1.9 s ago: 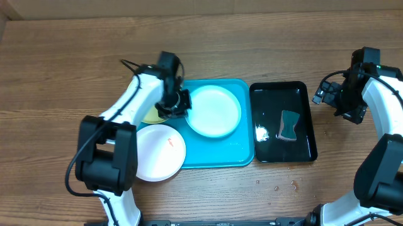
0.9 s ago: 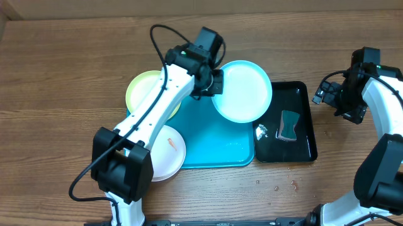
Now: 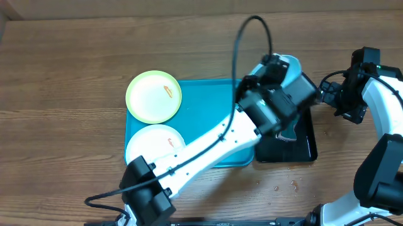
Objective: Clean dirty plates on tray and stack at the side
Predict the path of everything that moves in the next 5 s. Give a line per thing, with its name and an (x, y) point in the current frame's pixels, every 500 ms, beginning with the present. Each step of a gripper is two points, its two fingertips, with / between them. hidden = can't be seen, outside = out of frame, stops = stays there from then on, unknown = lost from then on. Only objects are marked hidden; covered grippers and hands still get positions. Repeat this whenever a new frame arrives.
light blue plate: (275, 78) (275, 71) (276, 70) (276, 71) (282, 75) (263, 82) (188, 75) (94, 82) (66, 97) (75, 102) (81, 104)
robot's left gripper: (247, 79)/(247, 79) (253, 68)/(253, 68) (256, 67)/(257, 67) (259, 69)/(259, 69) (264, 69)/(264, 69) (248, 78)/(248, 78) (159, 73)/(159, 73) (58, 97)/(58, 97) (34, 116)/(34, 115) (66, 121)/(66, 121) (71, 118)/(82, 103)

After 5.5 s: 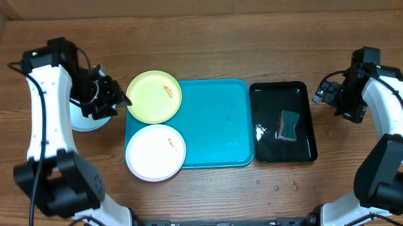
white plate: (156, 153) (156, 153) (156, 153) (156, 153) (156, 153) (156, 153) (156, 150) (160, 147) (164, 146) (165, 150) (173, 149)
robot's left gripper: (119, 113)/(131, 103) (113, 139)/(130, 132) (116, 164)/(131, 156) (135, 165)/(143, 160) (120, 160)/(134, 148) (122, 164)/(133, 155) (129, 164)/(130, 163) (136, 163)/(136, 163) (137, 164)/(142, 161) (137, 165)/(141, 163) (146, 161)/(147, 161)

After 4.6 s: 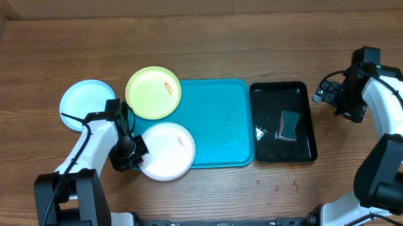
white plate: (166, 151) (179, 146) (202, 133) (207, 125) (209, 123) (211, 126) (212, 127) (211, 129) stops
robot's left gripper: (140, 165)/(140, 165) (152, 156)/(152, 156) (181, 140)/(181, 140) (179, 134)/(179, 134) (178, 130)/(178, 130) (180, 133)/(185, 131) (178, 134)/(185, 132) (182, 136)/(184, 135) (180, 140)/(185, 139) (183, 135)/(186, 134) (184, 134)/(185, 134)

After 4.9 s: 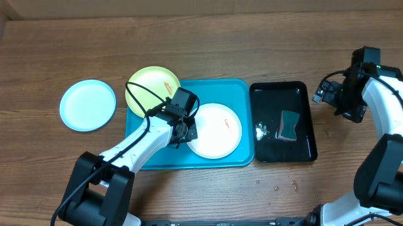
white plate: (214, 131) (207, 127) stops
robot's left gripper: (183, 135)/(186, 134) (178, 135)/(178, 135) (178, 131)/(178, 131) (176, 132)/(179, 131) stops
robot's right gripper: (315, 101)/(343, 115) (315, 101)/(343, 115) (315, 100)/(343, 114) (308, 95)/(328, 106) (284, 117)/(303, 121) (278, 123)/(297, 126) (278, 123)/(296, 125) (284, 126)/(302, 129) (282, 124)/(297, 127) (290, 125)/(291, 125) (290, 124)/(290, 124)

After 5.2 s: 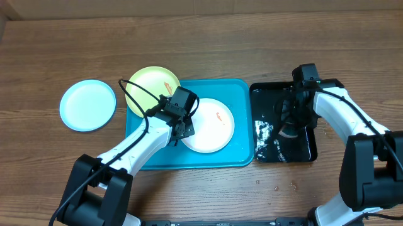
green sponge: (290, 123) (290, 121) (287, 117) (288, 117) (279, 111) (268, 105) (233, 113) (228, 116) (226, 117) (223, 120) (219, 121)
robot's right gripper: (290, 123)/(290, 123) (290, 120)/(290, 120) (285, 117)/(285, 117) (285, 115)/(286, 115) (283, 120)/(283, 120) (263, 104)/(263, 104) (230, 114)/(230, 114) (226, 116)/(226, 116) (223, 118)/(223, 117) (222, 119)/(222, 119) (209, 131)/(209, 131)

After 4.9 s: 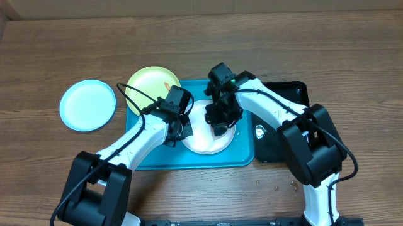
white plate: (208, 127) (208, 127) (208, 127) (208, 127) (208, 127) (209, 123) (212, 112) (224, 103) (249, 99) (272, 98) (292, 94)
green sponge: (219, 123) (218, 113) (265, 106) (284, 113) (283, 117) (283, 117) (283, 117) (283, 117) (283, 117) (283, 117) hidden
robot's left gripper: (179, 133)/(179, 133) (179, 133)/(180, 133) (179, 133)/(180, 133) (179, 133)/(180, 133) (177, 134)/(182, 132) (177, 135)/(182, 134) (183, 130)/(183, 130) (189, 101)/(189, 101) (218, 96)/(218, 96) (240, 92)/(240, 92) (270, 85)/(270, 85)
robot's right gripper: (213, 127)/(213, 127) (215, 113)/(215, 113) (267, 106)/(267, 106) (279, 116)/(288, 116) (281, 95)/(298, 97) (315, 88)/(343, 100) (322, 84)/(350, 97) (323, 80)/(350, 93) stops

